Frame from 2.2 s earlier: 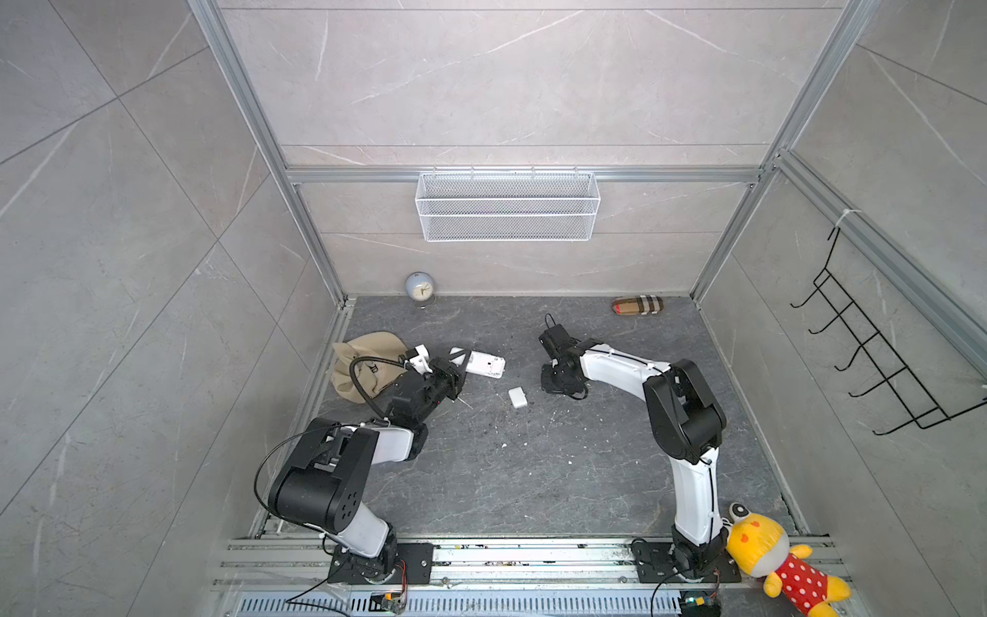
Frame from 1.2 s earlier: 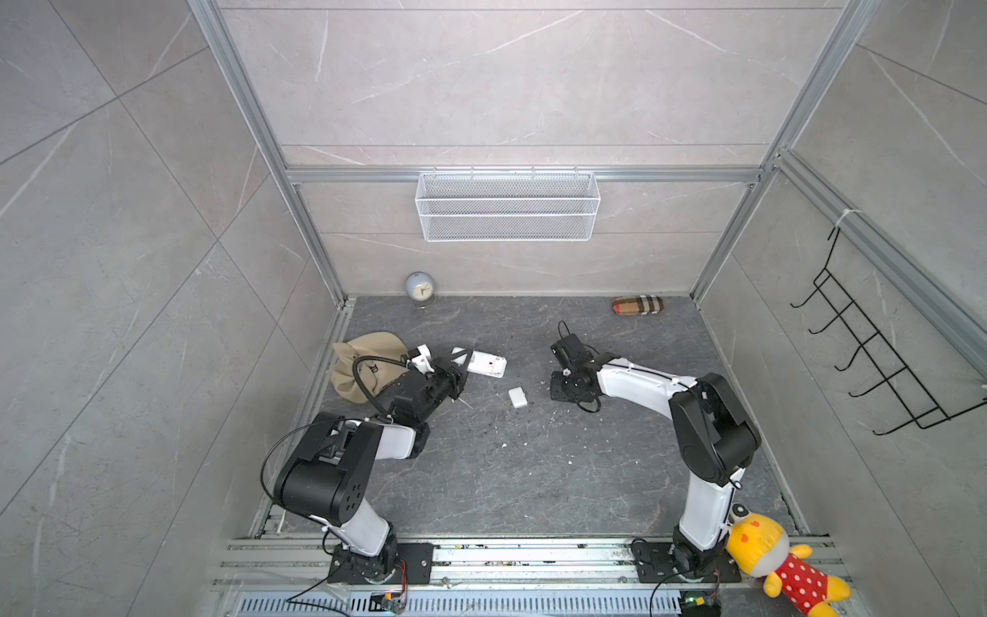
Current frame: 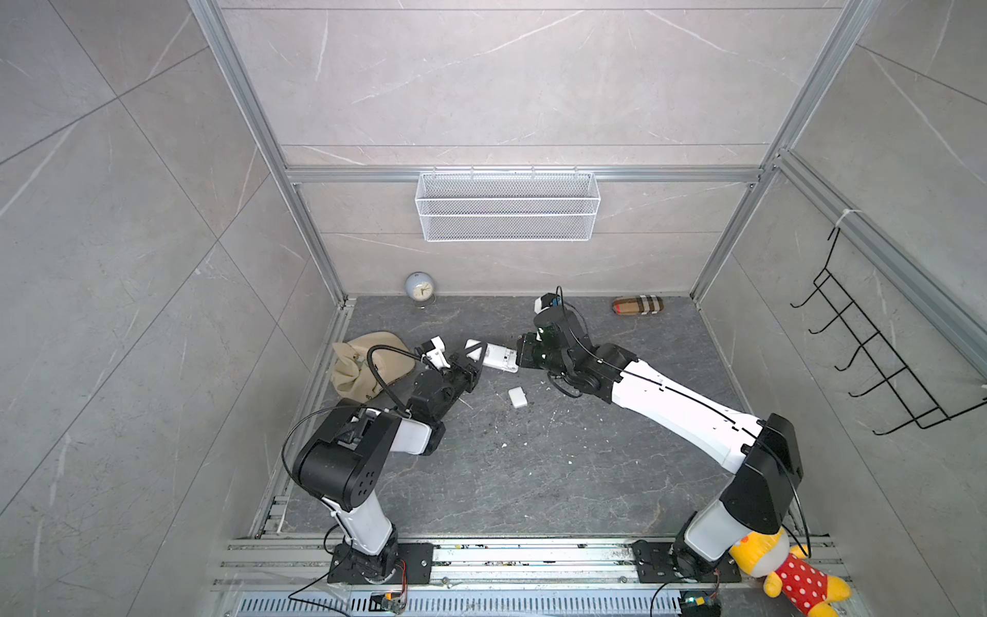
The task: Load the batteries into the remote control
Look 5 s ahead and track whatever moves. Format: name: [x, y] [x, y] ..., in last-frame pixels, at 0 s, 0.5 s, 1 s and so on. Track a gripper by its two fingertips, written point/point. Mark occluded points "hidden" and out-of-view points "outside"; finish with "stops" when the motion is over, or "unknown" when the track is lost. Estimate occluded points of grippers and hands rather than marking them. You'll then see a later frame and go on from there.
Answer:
robot's right gripper: [519, 343]/[522, 344] [516, 347]/[520, 348] [513, 348]/[517, 349] [513, 349]/[516, 350] [510, 350]/[516, 352] [507, 352]/[522, 355] [517, 322]/[542, 342] [516, 324]/[521, 357] [504, 336]/[501, 364] stops

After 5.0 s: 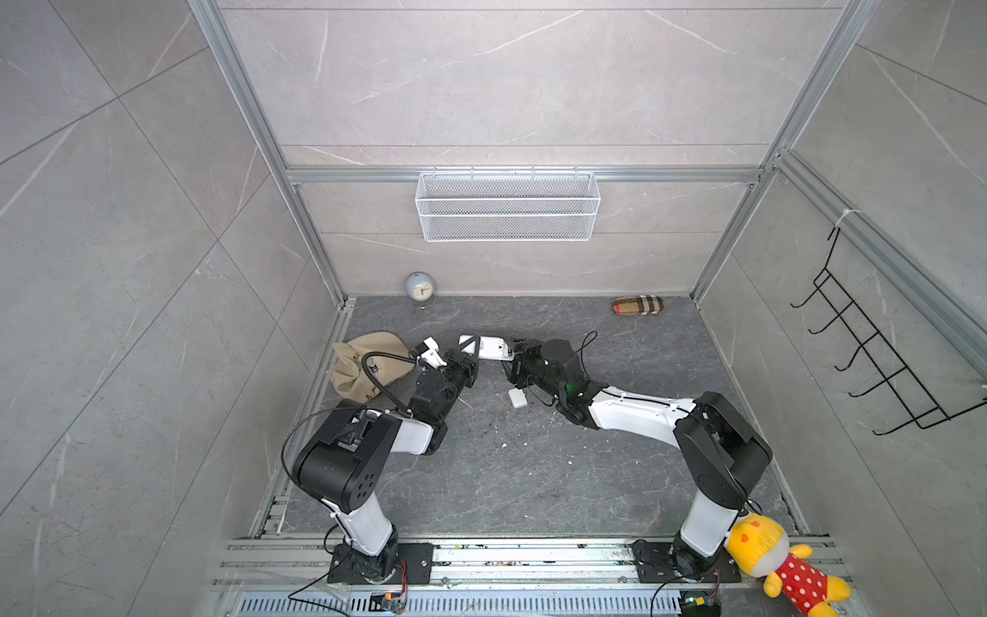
white remote control: [486, 347] [486, 347] [484, 347] [484, 347] [480, 349] [480, 349] [481, 350] [481, 350] [481, 350] [477, 366] [484, 384]
small black battery: [506, 349] [506, 349] [505, 349] [504, 349] [501, 349] [500, 350] [500, 352] [500, 352] [500, 352] [497, 370] [500, 393]
robot's left gripper: [479, 341]/[479, 337] [479, 341]/[479, 337] [478, 341]/[478, 337] [477, 340]/[477, 337] [470, 342]/[470, 338] [471, 343]/[470, 339] [472, 345]/[471, 341] [473, 345]/[472, 340] [473, 344]/[472, 340] [471, 360]/[471, 356] [477, 375]/[478, 372]
robot's right gripper: [504, 338]/[501, 356] [504, 336]/[500, 357] [504, 338]/[501, 353] [504, 340]/[502, 352] [504, 317]/[513, 344] [500, 342]/[514, 359] [499, 347]/[506, 357] [499, 350]/[503, 356] [498, 349]/[505, 359] [548, 358]/[564, 368] [564, 378]/[581, 388]

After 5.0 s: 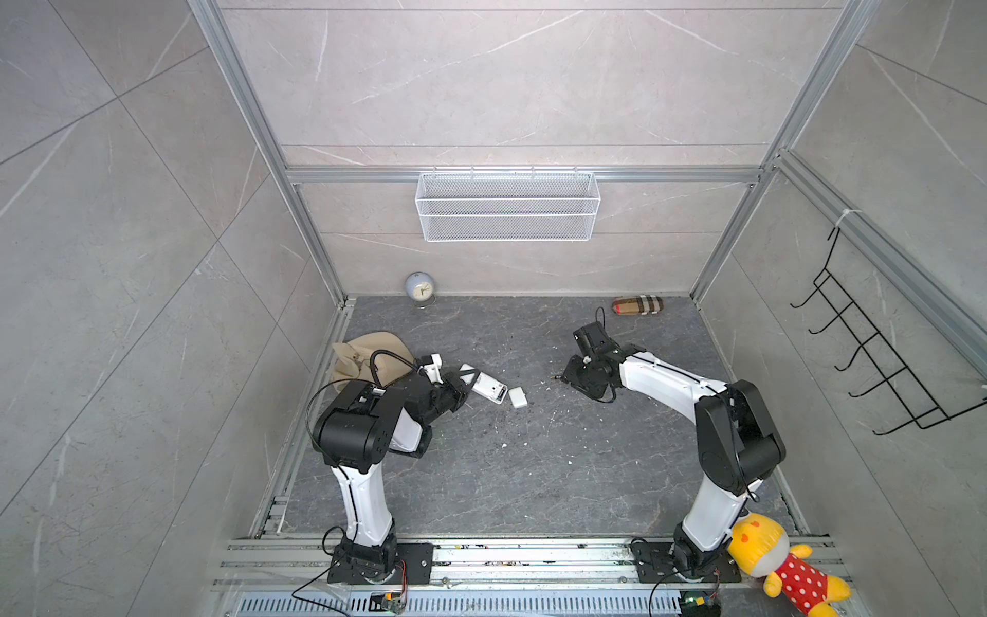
robot's right gripper: [564, 378]/[581, 388] [556, 378]/[568, 391] [555, 375]/[562, 386] [556, 374]/[563, 383] [557, 379]/[560, 381] [557, 389]/[561, 389] [557, 400]/[568, 398] stops

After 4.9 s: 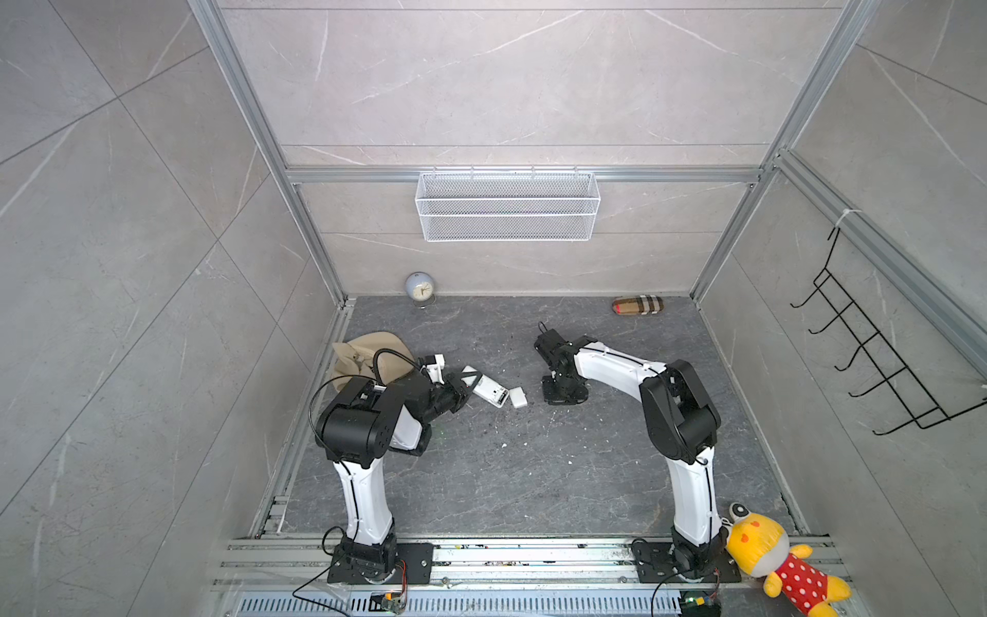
white remote control: [486, 387] [486, 387] [486, 387] [485, 385] [488, 371] [495, 366] [504, 367] [516, 370] stops
small black battery: [501, 396] [501, 396] [501, 396] [501, 394] [505, 376] [512, 371] [521, 374] [531, 378] stops
robot's left gripper: [480, 378]/[481, 375] [480, 378]/[481, 375] [480, 378]/[481, 375] [480, 378]/[481, 374] [480, 359]/[480, 355] [488, 357]/[489, 353] [503, 359]/[504, 356] [521, 363]/[522, 360] stops
robot's right gripper: [556, 404]/[563, 403] [554, 398]/[562, 398] [554, 399]/[561, 398] [555, 399]/[560, 399] [555, 399]/[559, 399] [557, 401]/[561, 402] [547, 391]/[551, 392] [536, 388]/[539, 389] stops

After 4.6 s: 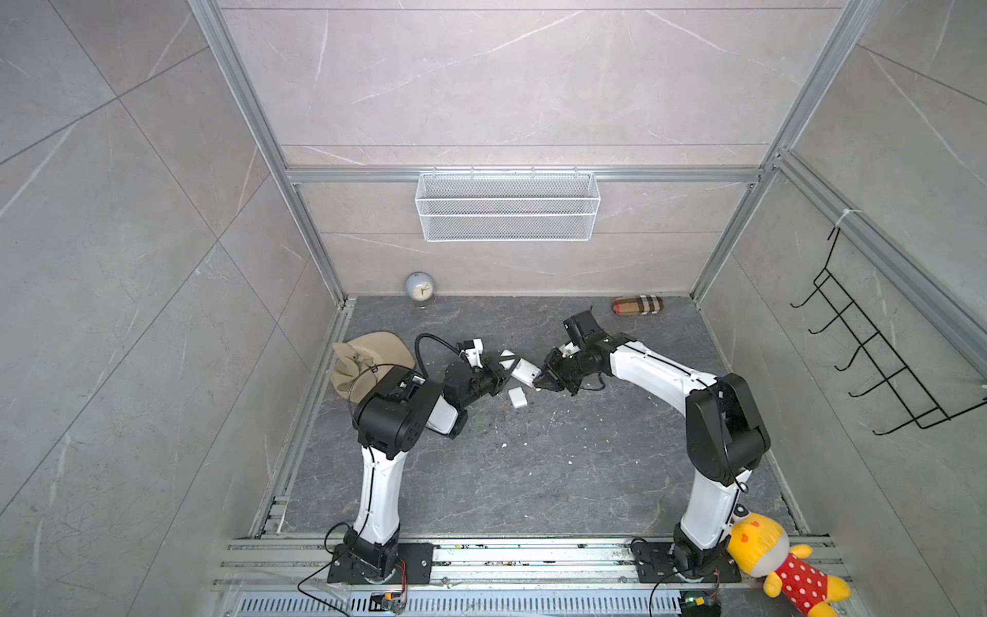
robot's right gripper: [534, 383]/[537, 385] [534, 380]/[537, 383] [533, 377]/[538, 383] [537, 374]/[545, 383] [539, 363]/[567, 371] [524, 369]/[554, 368] [519, 370]/[547, 367] [519, 367]/[544, 363] stops

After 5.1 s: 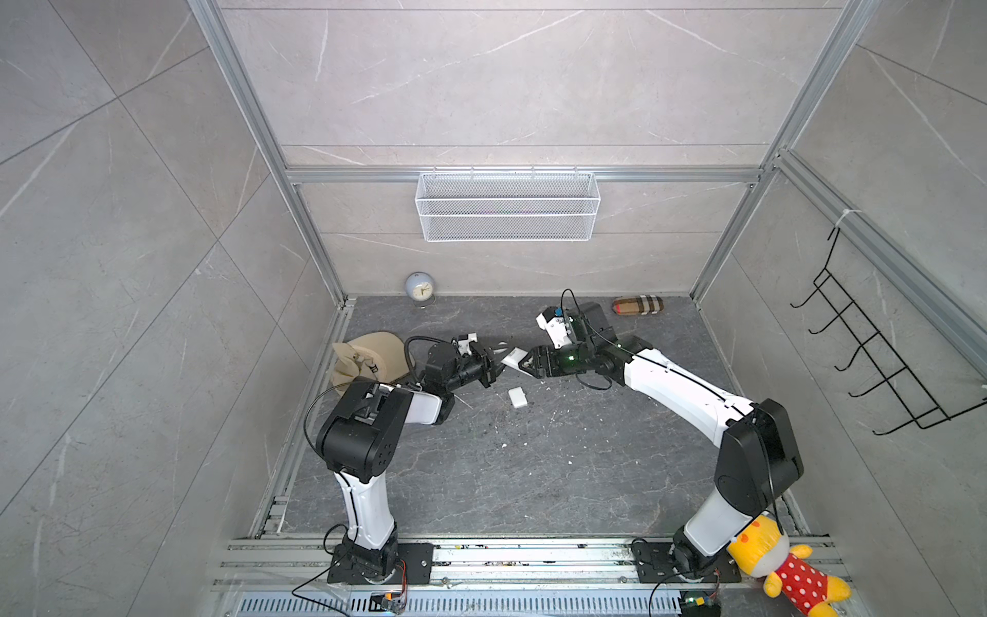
robot's right gripper: [519, 366]/[539, 364] [519, 364]/[537, 363] [522, 363]/[536, 362] [516, 363]/[539, 364] [528, 348]/[547, 365] stops

